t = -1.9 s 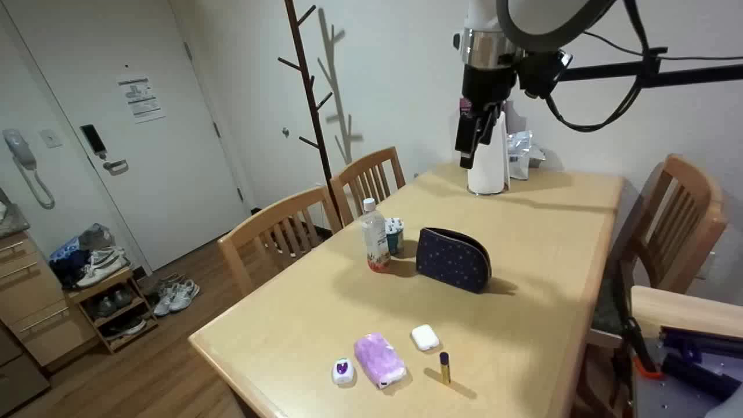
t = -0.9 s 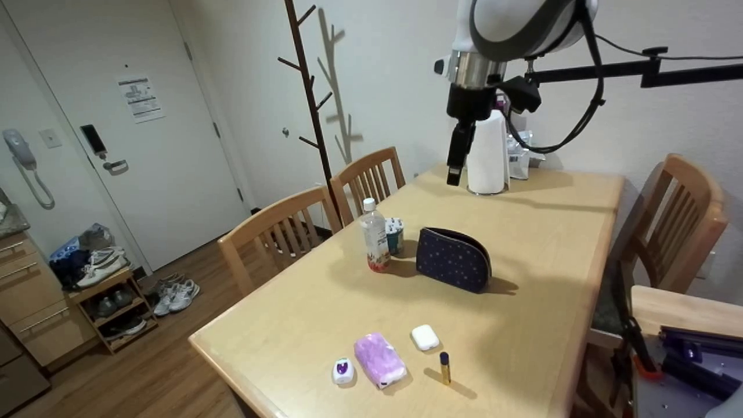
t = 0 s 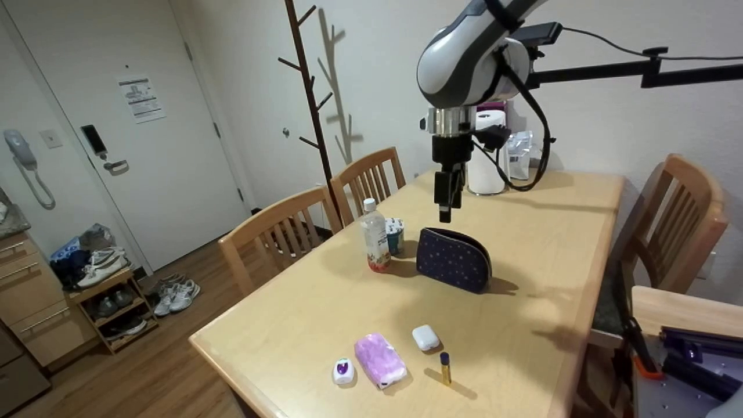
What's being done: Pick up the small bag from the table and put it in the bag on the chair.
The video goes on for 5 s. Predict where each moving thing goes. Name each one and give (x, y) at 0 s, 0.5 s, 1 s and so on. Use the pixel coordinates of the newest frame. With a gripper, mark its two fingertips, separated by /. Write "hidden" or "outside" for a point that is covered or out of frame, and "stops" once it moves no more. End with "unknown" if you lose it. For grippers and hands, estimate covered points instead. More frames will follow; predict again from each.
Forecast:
gripper: (456, 208)/(446, 221) (462, 220)/(450, 233) (467, 223)/(456, 235) (464, 227)/(453, 240) (467, 245)/(457, 259) (469, 244)/(460, 258) (463, 243)/(455, 258) (468, 233)/(459, 248) (466, 231)/(457, 245) (467, 237)/(458, 248) (458, 243)/(452, 250)

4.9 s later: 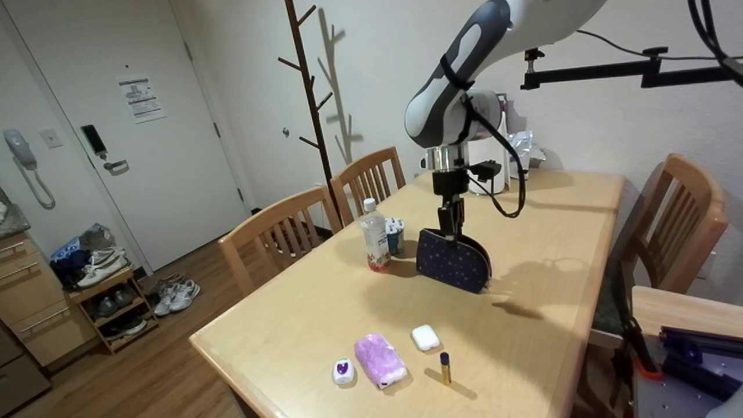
navy star-patterned pouch: (453, 260) (452, 261) (453, 260) (454, 258) (454, 259) (452, 261) (452, 261) (453, 259) (453, 259) (449, 260) (432, 251)
gripper: (459, 243)/(453, 250) (454, 246)/(453, 247) (458, 245)/(454, 249) (465, 243)/(457, 252) (463, 248)/(457, 254) (451, 246)/(450, 247) (451, 246)/(451, 247) (462, 252)/(457, 258) (461, 252)/(457, 257) (457, 254)/(457, 255) (442, 244)/(442, 244)

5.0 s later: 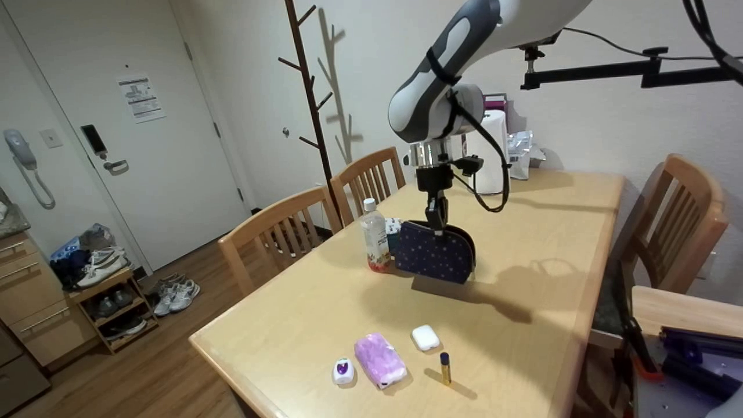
navy star-patterned pouch: (432, 251) (414, 246) (396, 247) (378, 259) (356, 272) (334, 287) (318, 300) (310, 314) (302, 321) (294, 326) (283, 335)
gripper: (442, 244)/(442, 244) (427, 227)/(427, 228) (404, 236)/(404, 237) (385, 246)/(385, 247) (387, 237)/(387, 238) (359, 254)/(360, 255) (324, 280)/(325, 281) (324, 287)/(325, 287) (322, 301)/(323, 301) (300, 292)/(302, 292) (291, 296)/(293, 295)

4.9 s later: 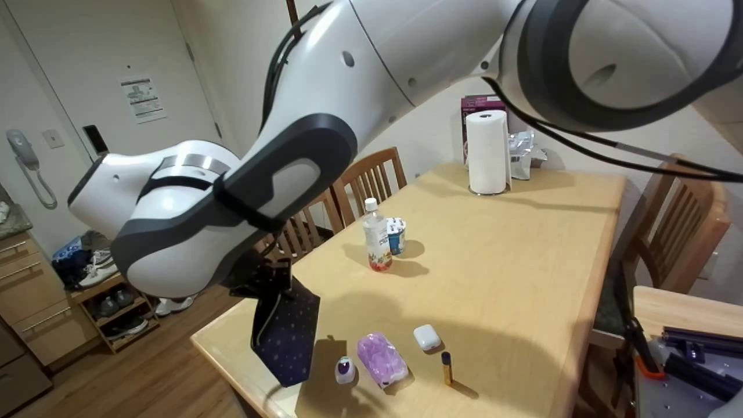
navy star-patterned pouch: (286, 331) (263, 359) (247, 388) (216, 414) hidden hidden hidden hidden hidden hidden hidden
gripper: (291, 295)/(293, 294) (268, 320)/(271, 318) (244, 345)/(247, 343) (221, 383)/(224, 380) (225, 400)/(228, 397) outside outside outside outside outside outside

